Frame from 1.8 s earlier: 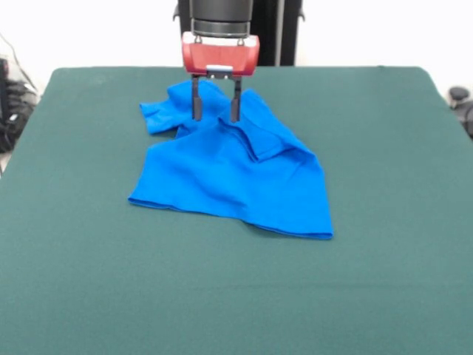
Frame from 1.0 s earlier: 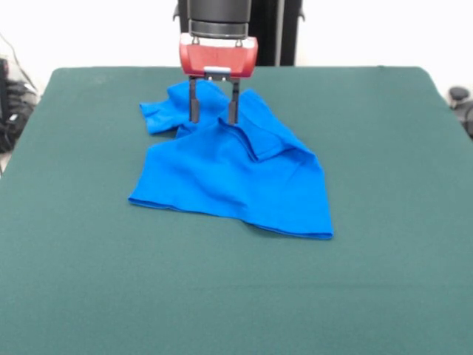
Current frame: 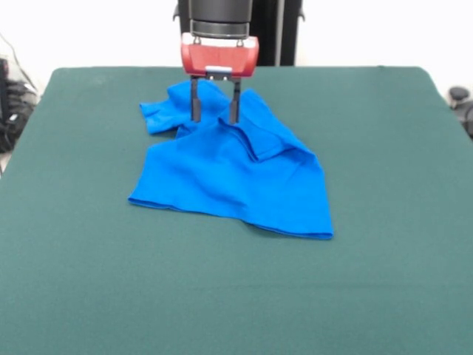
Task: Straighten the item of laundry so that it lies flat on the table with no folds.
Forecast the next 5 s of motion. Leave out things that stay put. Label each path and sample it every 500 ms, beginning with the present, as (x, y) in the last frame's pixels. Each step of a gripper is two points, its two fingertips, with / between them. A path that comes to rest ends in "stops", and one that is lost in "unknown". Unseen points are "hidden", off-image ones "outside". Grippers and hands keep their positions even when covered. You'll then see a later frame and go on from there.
blue T-shirt: (234, 166) (234, 166) (234, 166) (234, 166) (234, 166) (233, 166) (233, 166) (234, 165) (234, 164) (234, 161) (236, 155)
gripper: (235, 126)/(207, 125) (239, 126)/(211, 125) (246, 128)/(219, 127) (253, 132)/(227, 132) (247, 131)/(221, 131) (228, 130)/(228, 130) (228, 130)/(228, 130) (239, 126)/(239, 126) (241, 120)/(241, 120) (243, 116)/(243, 116) (249, 102)/(249, 102)

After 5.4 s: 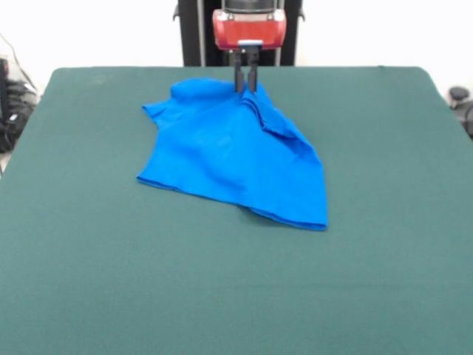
gripper: (254, 95)/(249, 96) (261, 96)/(235, 96) (263, 96)/(238, 96) (278, 97)/(252, 98) (280, 100)/(254, 101) (280, 106)/(254, 107) (268, 114)/(243, 114) (244, 114)/(218, 113) (241, 113)/(216, 113) (247, 120)/(221, 119) (260, 124)/(235, 125)

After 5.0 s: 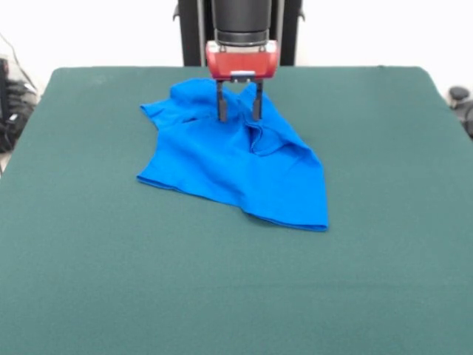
gripper: (258, 123)/(233, 123) (266, 126)/(241, 127) (280, 123)/(256, 124) (285, 122)/(264, 123) (275, 123)/(275, 123) (275, 124)/(275, 124) (288, 123)/(263, 124) (290, 123)/(265, 124) (295, 120)/(270, 121) (293, 116)/(267, 117) (286, 115)/(273, 115)

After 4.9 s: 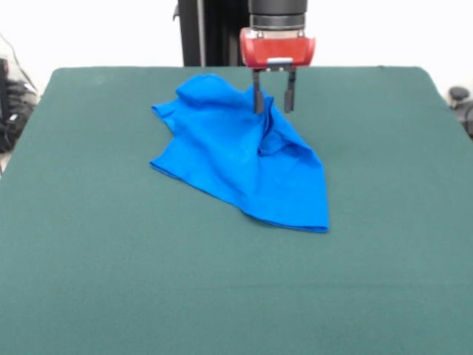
gripper: (289, 115)/(271, 116) (280, 115)/(280, 115) (280, 115)/(280, 115) (281, 115)/(279, 115) (293, 115)/(266, 116) (296, 114)/(269, 116) (293, 111)/(267, 112) (291, 105)/(266, 106) (283, 102)/(265, 102) (272, 102)/(272, 102) (271, 102)/(271, 102)

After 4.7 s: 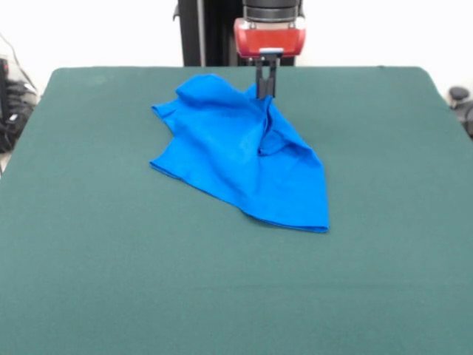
gripper: (271, 102)/(271, 102) (275, 102)/(265, 102) (282, 101)/(257, 102) (282, 101)/(257, 101) (282, 99)/(256, 99) (283, 101)/(257, 101) (281, 104)/(255, 104) (280, 110)/(254, 110) (267, 111)/(267, 111) (263, 111)/(263, 111) (262, 109)/(262, 109)

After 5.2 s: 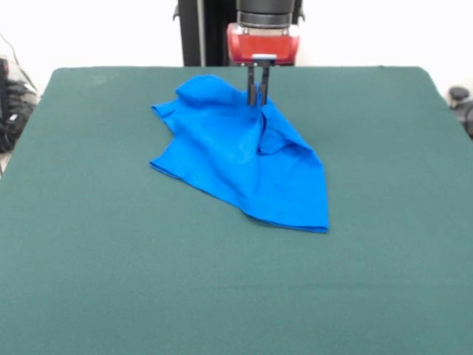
blue T-shirt: (242, 151) (242, 151) (243, 151) (244, 149) (246, 147) (249, 144) (249, 143) (249, 142) (253, 140) (257, 137) (259, 137)
gripper: (263, 109)/(263, 109) (262, 101)/(262, 101) (264, 94)/(264, 94) (267, 88)/(267, 88) (283, 79)/(283, 79) (297, 69)/(297, 69) (296, 65)/(296, 65) (294, 64)/(294, 64) (311, 58)/(311, 58) (336, 50)/(336, 50) (344, 52)/(344, 52)

